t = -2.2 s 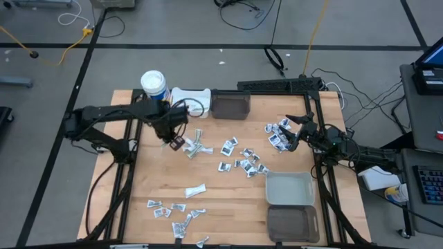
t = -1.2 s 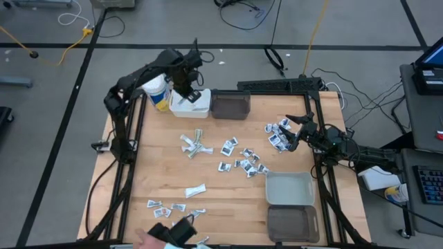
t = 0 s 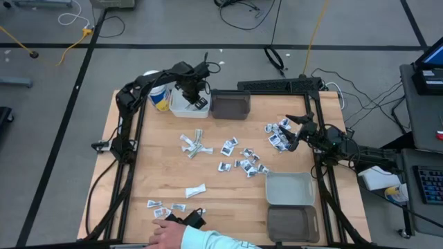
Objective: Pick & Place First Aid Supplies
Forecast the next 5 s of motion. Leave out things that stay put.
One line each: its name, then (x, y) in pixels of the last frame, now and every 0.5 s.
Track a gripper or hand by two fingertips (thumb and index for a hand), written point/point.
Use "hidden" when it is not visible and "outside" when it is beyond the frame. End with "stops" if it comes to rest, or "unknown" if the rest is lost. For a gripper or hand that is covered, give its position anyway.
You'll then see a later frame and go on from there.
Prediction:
robot's left gripper: (192, 103)/(193, 103) (189, 100)/(195, 105) (188, 94)/(195, 104) (186, 101)/(193, 110) (187, 116)/(194, 126) (185, 128)/(192, 137) (188, 139)/(195, 147) (190, 149)/(196, 156) (189, 152)/(194, 158) (191, 154)/(192, 156) (191, 153)/(191, 153)

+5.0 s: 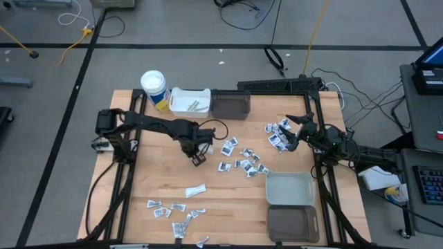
robot's left gripper: (191, 153)/(191, 153) (181, 155)/(181, 155) (176, 145)/(176, 146) (180, 128)/(180, 128) (186, 110)/(186, 110) (188, 104)/(188, 104) (191, 105)/(191, 105) (191, 103)/(194, 107) (190, 101)/(196, 108) (190, 98)/(196, 106) (193, 109)/(196, 118)

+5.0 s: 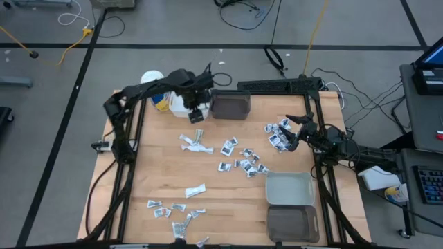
white sachet: (190, 147) (190, 147) (190, 147) (190, 147) (190, 147) (190, 147) (189, 147) (184, 145) (184, 139) (189, 130) hidden
robot's left gripper: (193, 109)/(196, 118) (183, 127)/(185, 137) (181, 136)/(182, 147) (184, 141)/(185, 151) (185, 143)/(187, 153) (187, 147)/(187, 151) (184, 149)/(184, 149) (176, 148)/(176, 149) (178, 145)/(178, 145) (181, 135)/(181, 135) (187, 114)/(187, 114)

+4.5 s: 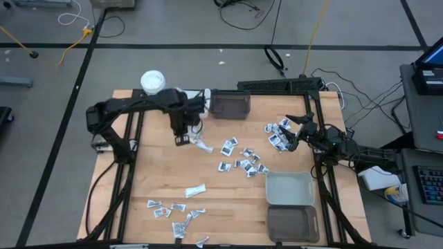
white sachet: (189, 130) hidden hidden hidden (197, 101) (198, 103) stops
human hand: outside outside (145, 248)/(136, 246) (151, 248)/(143, 244) (155, 248)/(146, 245) (153, 248)/(144, 245) (153, 248)/(144, 245) (152, 248)/(144, 246) outside outside outside
robot's left gripper: (181, 135)/(181, 135) (187, 114)/(187, 114) (189, 99)/(189, 99) (192, 106)/(192, 106) (192, 106)/(193, 106) (191, 102)/(195, 108) (190, 100)/(195, 108) (193, 96)/(193, 106) (190, 108)/(187, 119) (188, 123)/(184, 134) (189, 127)/(185, 139)

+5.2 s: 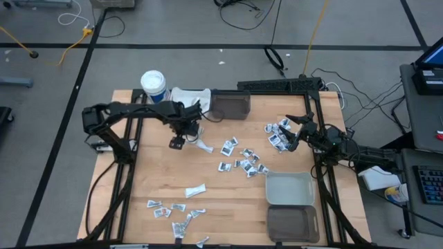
white sachet: (187, 139) (187, 139) (187, 139) (186, 138) hidden hidden hidden (187, 95) (190, 94) (193, 98) (194, 101)
human hand: outside outside outside outside outside outside outside (140, 248)/(131, 247) (140, 248)/(131, 245) (145, 248)/(136, 243) (148, 248)/(139, 243)
robot's left gripper: (186, 131)/(183, 142) (184, 132)/(182, 143) (183, 136)/(182, 140) (177, 140)/(177, 140) (169, 139)/(169, 139) (170, 137)/(170, 137) (175, 128)/(175, 128) (182, 109)/(182, 109) (186, 95)/(186, 95) (187, 102)/(187, 102) (189, 101)/(190, 103)

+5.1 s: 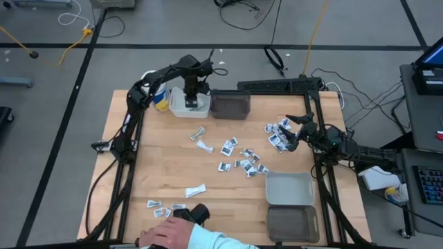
robot's left gripper: (189, 101)/(190, 104) (189, 98)/(190, 106) (186, 94)/(192, 101) (185, 96)/(194, 101) (190, 111)/(198, 117) (186, 119)/(194, 126) (189, 124)/(196, 131) (193, 131)/(200, 138) (194, 132)/(200, 139) (197, 136)/(197, 136) (196, 133)/(196, 133)

